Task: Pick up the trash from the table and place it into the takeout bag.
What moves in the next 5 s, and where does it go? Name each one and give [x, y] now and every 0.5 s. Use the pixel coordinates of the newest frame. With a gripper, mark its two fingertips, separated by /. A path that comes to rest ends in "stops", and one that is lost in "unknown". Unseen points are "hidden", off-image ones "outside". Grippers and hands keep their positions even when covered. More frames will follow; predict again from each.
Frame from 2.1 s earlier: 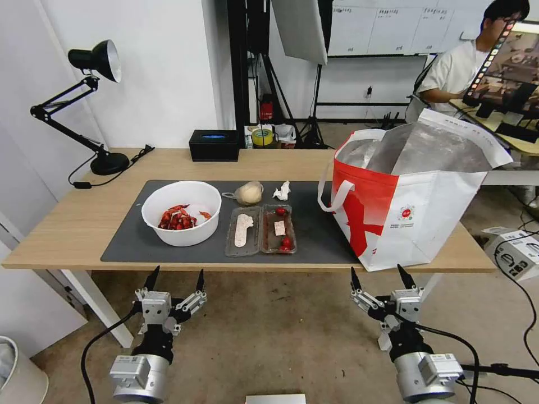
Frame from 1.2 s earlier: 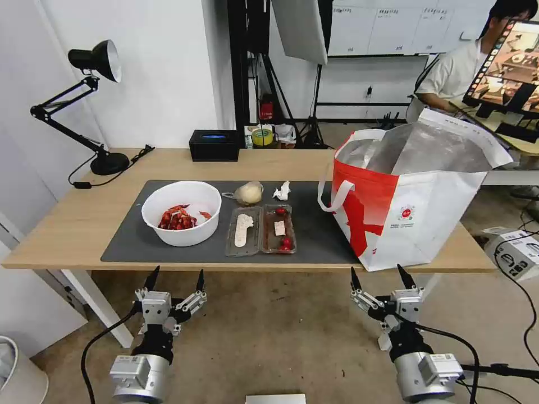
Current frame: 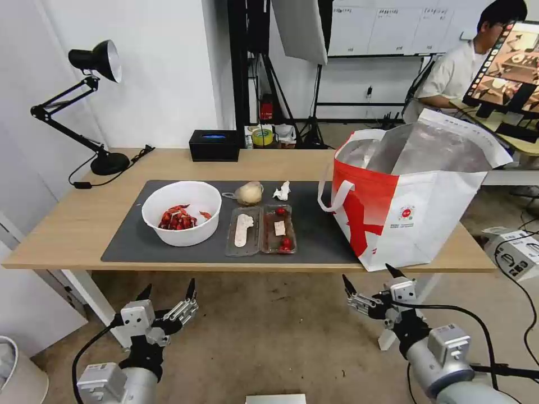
clear plastic clamshell food box: [261, 230] [261, 230] [261, 230] [261, 230] [261, 230] [261, 230] [261, 230] [261, 230] [262, 226] [269, 226] [275, 227]
robot's left gripper: [149, 287]/[194, 280] [151, 286]/[195, 278] [160, 287]/[198, 272] [209, 286]/[229, 261] [235, 267]/[248, 241] [253, 264]/[267, 239] [251, 260]/[265, 234] [250, 257]/[264, 231] [248, 247]/[259, 220] [243, 234]/[254, 207] [258, 229]/[272, 204]
robot's right gripper: [387, 267]/[345, 278] [386, 267]/[343, 278] [377, 269]/[336, 280] [376, 271]/[335, 282] [376, 275]/[336, 286] [376, 279]/[337, 288] [374, 282]/[335, 290] [373, 282]/[334, 290] [368, 285]/[330, 293] [368, 286]/[330, 294] [376, 285]/[336, 291]

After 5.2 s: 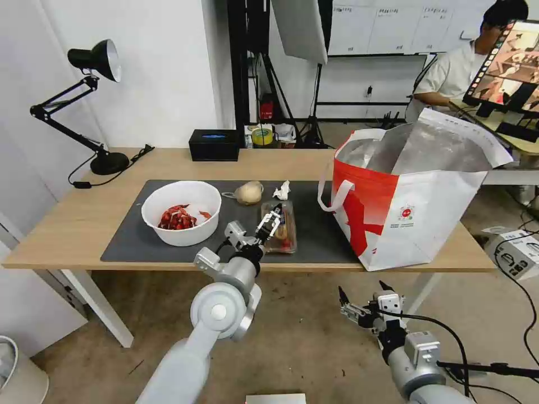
robot's left gripper: [265, 229]/[281, 205] [260, 215]/[290, 210] [277, 223]/[288, 231] [279, 228]/[280, 228] [279, 231]/[279, 231] [278, 231]/[278, 231] [276, 230]/[277, 230] [276, 231]/[276, 231] [280, 234]/[280, 234] stops
robot's right gripper: [381, 284]/[340, 289] [384, 280]/[343, 285] [361, 263]/[332, 256] [346, 234]/[326, 220] [320, 227]/[303, 211] [305, 223]/[284, 208] [294, 225]/[273, 210] [286, 228]/[263, 214] [283, 228]/[261, 214] [282, 228]/[260, 214] [280, 227]/[264, 218]

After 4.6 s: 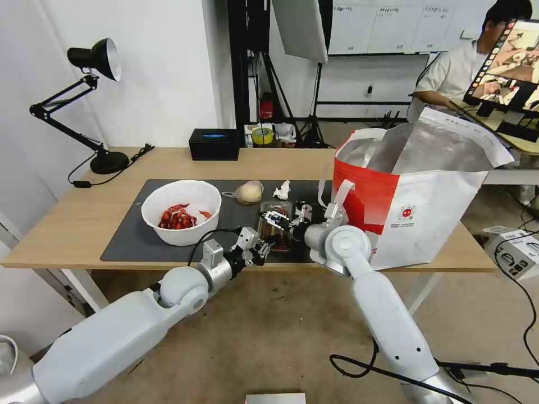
clear plastic clamshell food box: [275, 226] [272, 227] [268, 229] [268, 224] [276, 183] [319, 143] [413, 114] [403, 152] hidden hidden hidden
robot's left gripper: [280, 236]/[280, 236] [279, 234]/[279, 234] [271, 232]/[271, 232] [255, 236]/[257, 237] [223, 256]/[241, 266] [195, 261]/[227, 274] [200, 265]/[232, 278] [207, 271]/[238, 285] [207, 271]/[238, 285] [198, 266]/[230, 278] [175, 262]/[209, 272]
robot's right gripper: [283, 229]/[260, 215] [279, 226]/[266, 219] [275, 224]/[273, 223] [274, 220]/[274, 220] [273, 189]/[273, 189] [331, 100]/[331, 100] [425, 102]/[425, 102] [414, 143]/[414, 143] [423, 151]/[408, 149] [404, 125]/[370, 122] [349, 163]/[314, 186]

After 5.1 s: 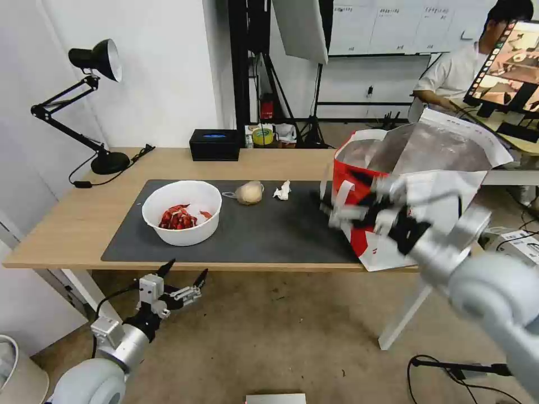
robot's left gripper: [171, 260]/[205, 269] [162, 268]/[197, 275] [159, 275]/[194, 281] [160, 277]/[195, 283] [162, 279]/[197, 286] [162, 279]/[197, 285] [162, 278]/[197, 284] [162, 278]/[198, 284] [165, 283]/[201, 287] [166, 283]/[202, 288] [172, 281]/[206, 286]
robot's right gripper: [344, 183]/[310, 208] [348, 242]/[311, 259] [358, 263]/[322, 271] [355, 267]/[319, 275] [353, 269]/[319, 276] [348, 274]/[314, 280] [333, 266]/[300, 270] [289, 226]/[257, 236] [278, 190]/[246, 196] [287, 186]/[256, 185] [311, 187]/[281, 184]

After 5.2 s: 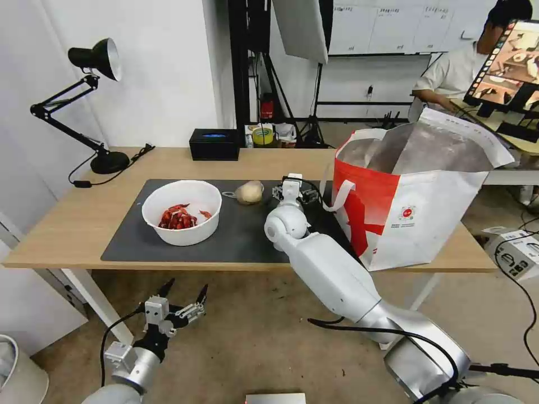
robot's left gripper: [172, 281]/[207, 286] [174, 281]/[209, 287] [177, 282]/[211, 288] [178, 282]/[212, 288] [178, 282]/[212, 288] [177, 280]/[212, 287] [179, 280]/[213, 287] [179, 280]/[214, 287] [181, 281]/[216, 288] stops
robot's right gripper: [313, 188]/[283, 185] [309, 184]/[279, 183] [307, 182]/[278, 183] [306, 183]/[277, 186] [305, 183]/[276, 187] [301, 181]/[273, 186] [302, 184]/[274, 189] [300, 184]/[272, 190] [300, 185]/[273, 192] [294, 189]/[280, 192] [288, 191]/[287, 191]

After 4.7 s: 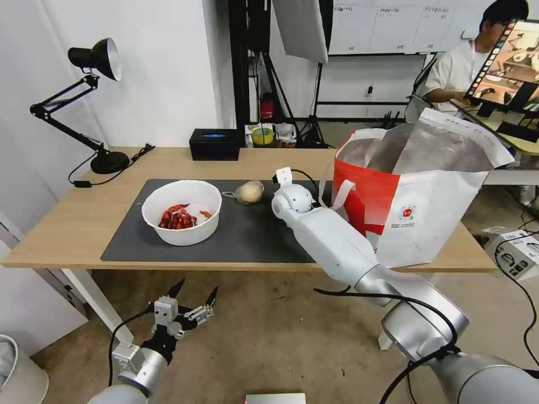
crumpled white tissue: hidden hidden hidden hidden [287, 108] [314, 96] [353, 99] [379, 112] [387, 118] hidden hidden
robot's left gripper: [183, 282]/[217, 289] [185, 281]/[219, 288] [178, 280]/[213, 287] [167, 284]/[203, 287] stops
robot's right gripper: [291, 190]/[283, 192] [288, 188]/[288, 188] [284, 169]/[284, 169] [272, 155]/[272, 155] [279, 126]/[279, 126] [314, 104]/[314, 104] [352, 111]/[351, 111] [378, 126]/[377, 126] [383, 129]/[376, 128] [398, 127]/[367, 126] [358, 121]/[316, 123]

